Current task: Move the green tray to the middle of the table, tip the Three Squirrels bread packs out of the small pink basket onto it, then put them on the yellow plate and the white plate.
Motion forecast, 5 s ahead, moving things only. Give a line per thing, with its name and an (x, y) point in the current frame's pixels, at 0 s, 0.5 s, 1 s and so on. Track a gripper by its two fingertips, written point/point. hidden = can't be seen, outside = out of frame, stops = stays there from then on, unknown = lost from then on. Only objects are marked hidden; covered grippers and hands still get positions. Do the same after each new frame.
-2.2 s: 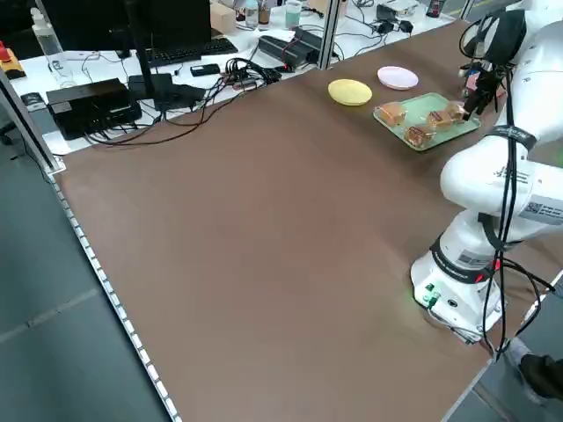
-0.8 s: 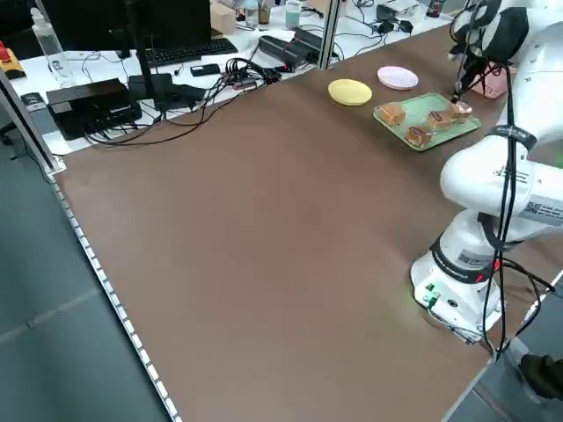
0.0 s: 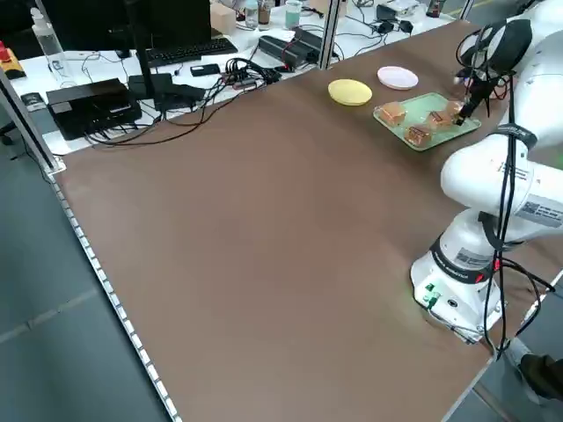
wrapped bread pack: (439, 120) (431, 116) (422, 113) (421, 113) (420, 112) (419, 112) (421, 113) (422, 114) (432, 115) (448, 117) (457, 116)
wrapped bread pack: (455, 109) (449, 105) (443, 102) stops
left gripper: (457, 124)/(463, 120) (448, 122)/(453, 118) (439, 120)/(443, 116) (435, 114)/(439, 110) (431, 108)/(435, 104) (427, 102)/(431, 98) (420, 108)/(425, 104) (413, 114)/(419, 110) (422, 118)/(428, 113) (441, 120)/(447, 115) (451, 119)/(457, 114)

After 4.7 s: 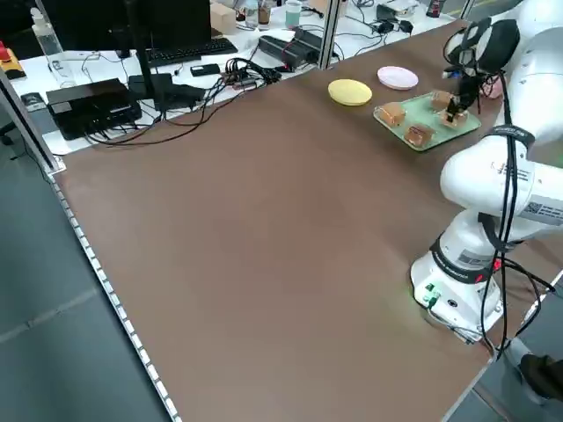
wrapped bread pack: (454, 118) (459, 116) (464, 113) stops
left gripper: (449, 120)/(455, 115) (453, 118)/(459, 113) (457, 115)/(463, 111) (454, 106)/(459, 103) (434, 85)/(440, 81) (389, 43)/(397, 39) (370, 25)/(378, 21) (357, 13)/(367, 8) (362, 36)/(373, 30) (370, 68)/(384, 60) (378, 96)/(394, 87)

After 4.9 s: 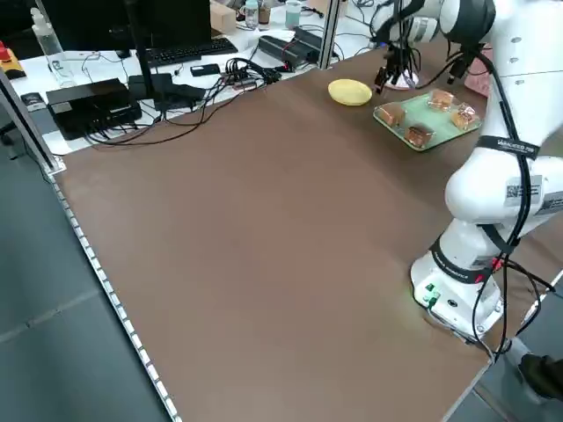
wrapped bread pack: (391, 113) (391, 113) (392, 113) (392, 111) (392, 109) (376, 95) (359, 82) (353, 81) (351, 83) stops
wrapped bread pack: (442, 100) (442, 100) (441, 100) (441, 101) (441, 101) (438, 98) (434, 94) (425, 88) (413, 83) (402, 77) (399, 76)
left gripper: (377, 94)/(393, 84) (381, 105)/(397, 96) (384, 112)/(399, 104) (384, 113)/(398, 103) (384, 113)/(397, 103) (367, 98)/(379, 89) (349, 83)/(362, 76) (345, 81)/(358, 74) stops
right gripper: (449, 84)/(458, 81) (444, 91)/(454, 89) (440, 97)/(450, 95) (437, 100)/(448, 96) (434, 104)/(445, 98) (431, 98)/(442, 93) (429, 93)/(440, 89) (419, 86)/(430, 84) (408, 80)/(419, 79) (397, 73)/(409, 74) (394, 69)/(408, 71)

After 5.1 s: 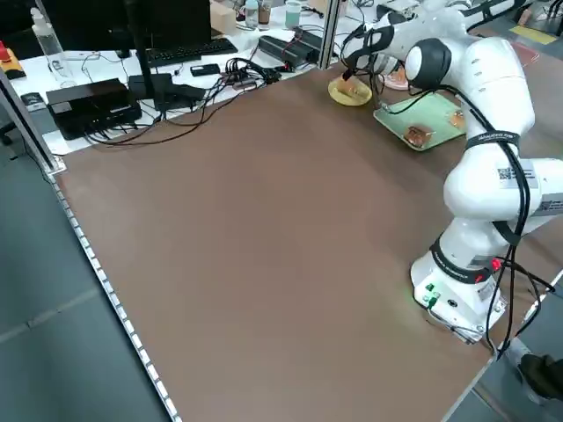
wrapped bread pack: (419, 134) (419, 134) (419, 134) (419, 134) (419, 134) (419, 134) (418, 134) (418, 134) (419, 134) (406, 118) (385, 93)
wrapped bread pack: (463, 119) (463, 119) (463, 119) (463, 119) (463, 119) (464, 119) (464, 120) (460, 108) (455, 95) (443, 82) (427, 69)
left gripper: (344, 79)/(359, 72) (372, 97)/(388, 89) (400, 114)/(417, 105) (404, 120)/(420, 111) (408, 126)/(423, 117) (409, 129)/(424, 121) (402, 120)/(419, 113) (403, 127)/(421, 119) (405, 135)/(422, 126) (393, 123)/(410, 113) (373, 98)/(387, 88)
right gripper: (394, 69)/(408, 70) (418, 78)/(432, 79) (442, 88)/(456, 88) (448, 97)/(461, 96) (453, 107)/(466, 104) (457, 115)/(470, 111) (457, 120)/(470, 114) (453, 107)/(465, 102) (449, 93)/(461, 89) (437, 80)/(449, 77) (419, 68)/(432, 65)

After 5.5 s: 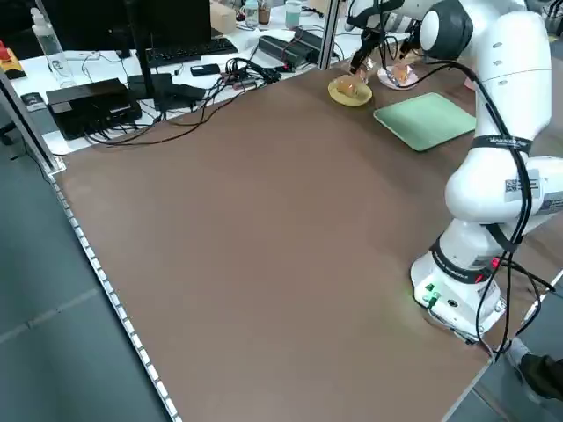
wrapped bread pack: (364, 68) (360, 70) (356, 71) (355, 72) (354, 73) (352, 75) (348, 77) (345, 78) (341, 80) stops
wrapped bread pack: (410, 56) (407, 62) (405, 66) (404, 67) stops
left gripper: (352, 73)/(364, 63) (350, 73)/(362, 64) (349, 75)/(361, 66) (349, 78)/(360, 69) (349, 82)/(359, 73) (347, 85)/(358, 76) (344, 87)/(354, 77) (340, 89)/(350, 79) (335, 91)/(346, 81) stops
right gripper: (401, 56)/(414, 53) (400, 60)/(413, 58) (399, 63)/(411, 62) (398, 64)/(411, 63) (397, 65)/(410, 64) (396, 64)/(409, 64) (395, 63)/(408, 63) (395, 61)/(407, 62) (394, 59)/(408, 60) stops

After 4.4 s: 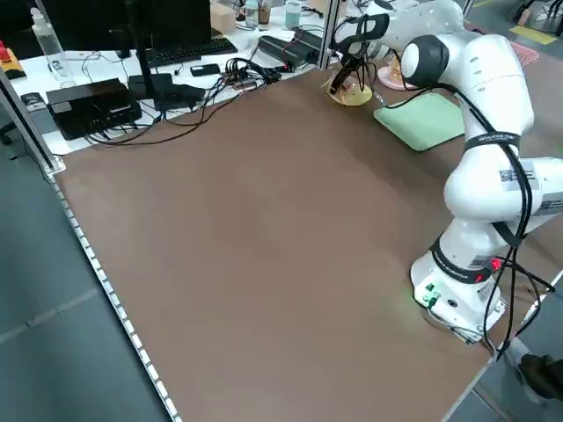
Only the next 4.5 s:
left gripper: (332, 93)/(342, 83) (334, 94)/(345, 84) (338, 95)/(349, 84) (340, 94)/(351, 83) (341, 91)/(351, 81) stops

